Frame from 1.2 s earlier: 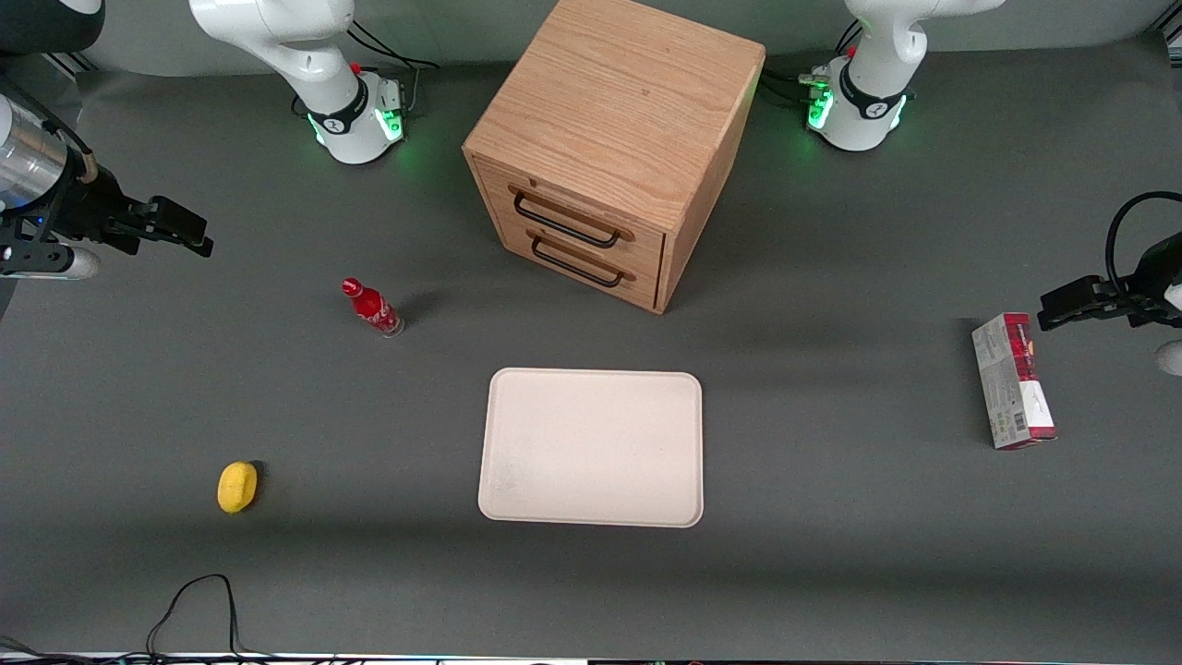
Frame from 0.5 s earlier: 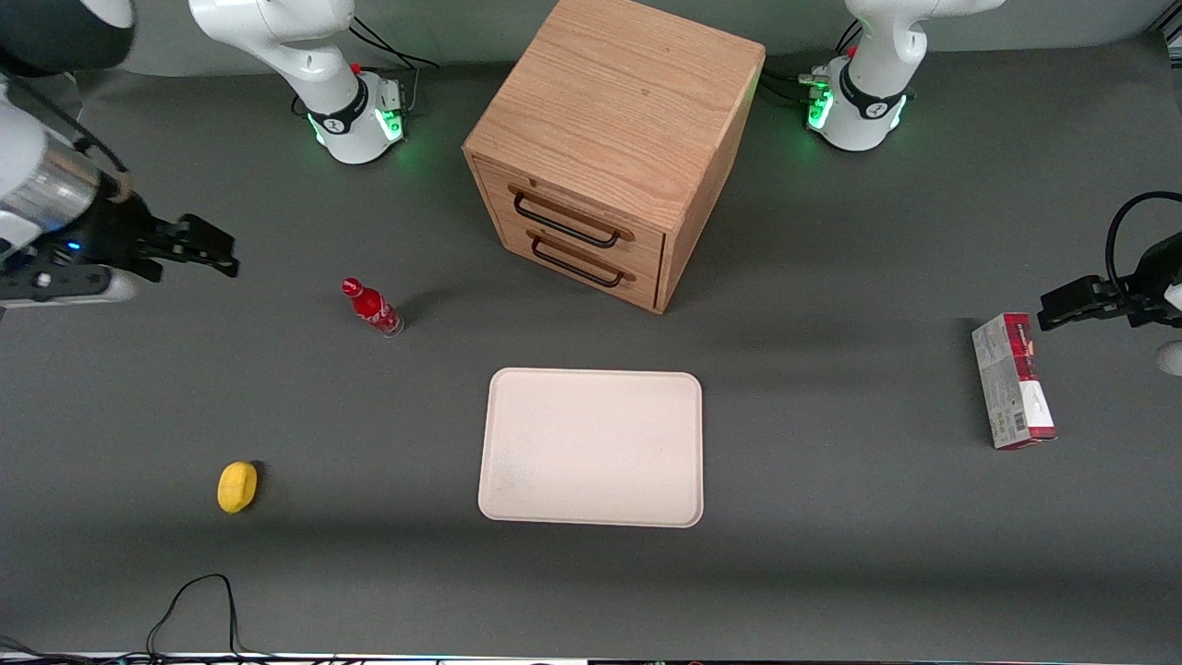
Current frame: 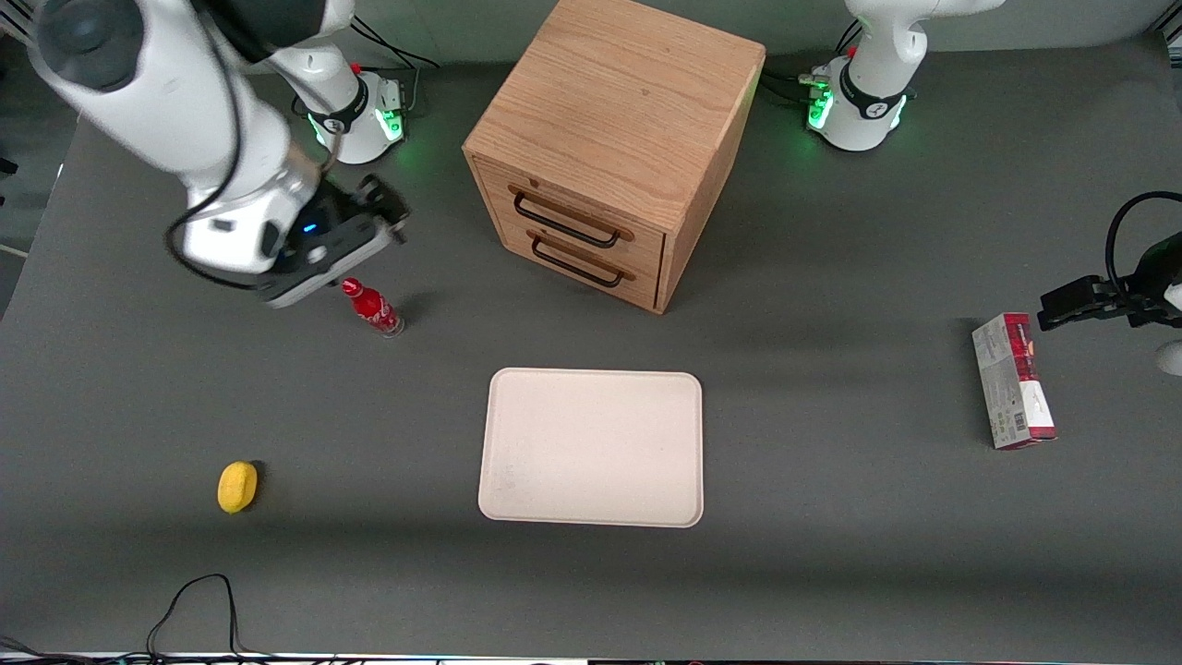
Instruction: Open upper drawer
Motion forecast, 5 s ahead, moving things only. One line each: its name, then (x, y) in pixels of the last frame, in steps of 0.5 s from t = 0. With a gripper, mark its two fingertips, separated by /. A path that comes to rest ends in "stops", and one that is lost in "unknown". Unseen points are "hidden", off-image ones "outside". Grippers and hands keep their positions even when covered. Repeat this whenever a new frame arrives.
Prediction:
upper wooden drawer with black handle: (600, 155) (600, 155) (600, 155) (600, 155) (600, 155) (595, 165) (580, 193) (548, 251) (536, 275) stops
gripper: (336, 278)/(399, 240) (487, 199)/(527, 142) (522, 236)/(552, 179) (530, 260)/(557, 207) (542, 267)/(568, 215) (537, 280)/(563, 229) (511, 325)/(538, 274) (461, 385)/(493, 333) (443, 410)/(477, 357) (391, 429)/(434, 374) (215, 359)/(281, 324)

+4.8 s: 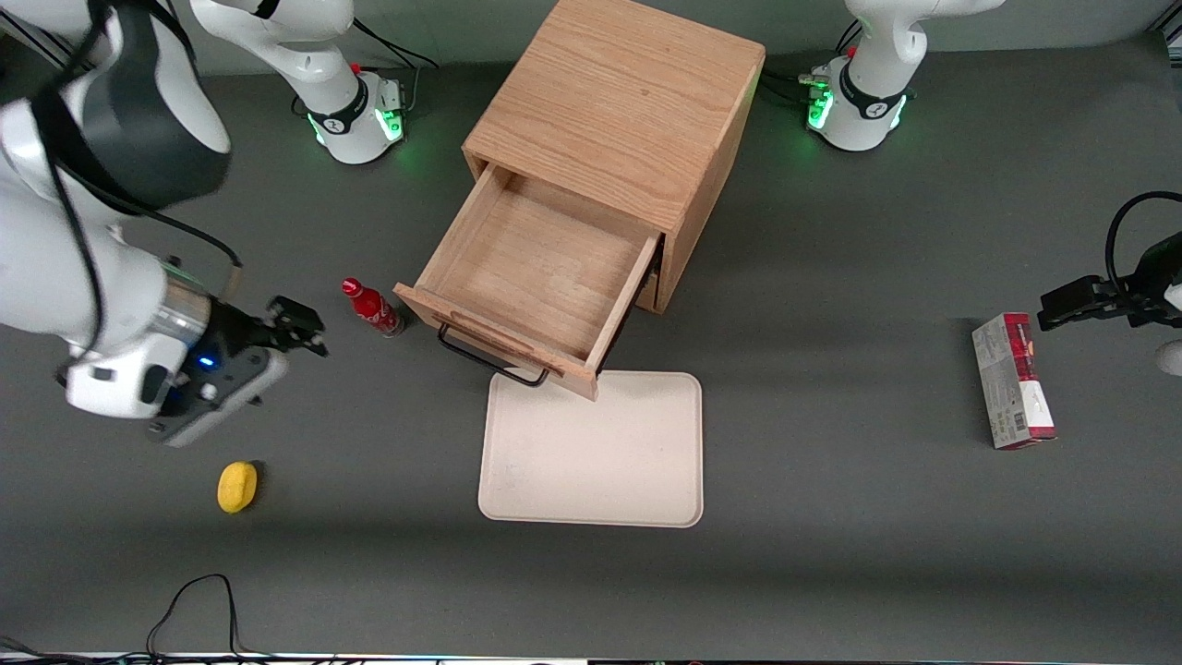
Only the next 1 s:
gripper: (259, 396)/(321, 352) (162, 282)/(230, 271) (129, 253)/(196, 250)

